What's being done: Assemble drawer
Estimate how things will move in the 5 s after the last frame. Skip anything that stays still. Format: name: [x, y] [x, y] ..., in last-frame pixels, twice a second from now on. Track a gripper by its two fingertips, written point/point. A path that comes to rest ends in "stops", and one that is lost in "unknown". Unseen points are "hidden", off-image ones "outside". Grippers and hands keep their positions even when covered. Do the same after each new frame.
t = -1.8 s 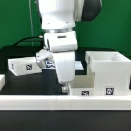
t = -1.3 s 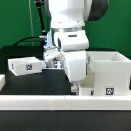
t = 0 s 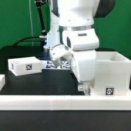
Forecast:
gripper: [80, 88]/[74, 79] [58, 82]/[56, 75] [41, 68]/[42, 64] [35, 64]/[38, 60] [29, 65]/[39, 61] [25, 63]/[41, 60] [25, 60]/[41, 58] [25, 59]/[40, 57] [26, 62]/[41, 59] [26, 67]/[41, 65] [27, 68]/[40, 65]

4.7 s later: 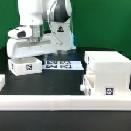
white drawer with knob: [25, 66] [24, 66] [23, 66] [31, 64] [41, 61] [48, 66] [53, 68] [57, 70] [60, 70] [63, 72] [66, 74]
gripper: [26, 68]/[41, 65] [30, 67]/[38, 66] [33, 66]/[34, 66] [37, 64]/[37, 64] [51, 61]/[52, 61] [57, 65]/[58, 65] [56, 66]/[57, 66] [56, 67]/[57, 67] [58, 68]/[58, 67] [59, 70]/[59, 70] [62, 71]/[62, 70]

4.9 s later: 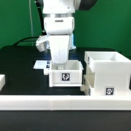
white drawer with knob: [65, 73] [69, 74] [73, 74] [75, 75] [78, 75] [79, 76] stops
gripper: [61, 71]/[61, 70] [64, 71]/[64, 70] [67, 71]/[67, 70] [68, 72]/[68, 72] [71, 72]/[70, 72] [73, 72]/[73, 72] [73, 74]/[72, 70] [72, 69]/[71, 63] [54, 59]/[54, 54] [42, 76]/[42, 69] [49, 86]/[49, 76]

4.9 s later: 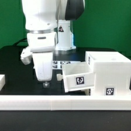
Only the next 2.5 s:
white drawer with knob: [79, 77] [81, 76] [95, 75] [103, 75] stops
gripper: [47, 86]/[47, 76] [55, 84]/[57, 75] [69, 79]/[70, 71] [78, 78]/[78, 70] [68, 79]/[69, 70] [62, 73]/[63, 66]

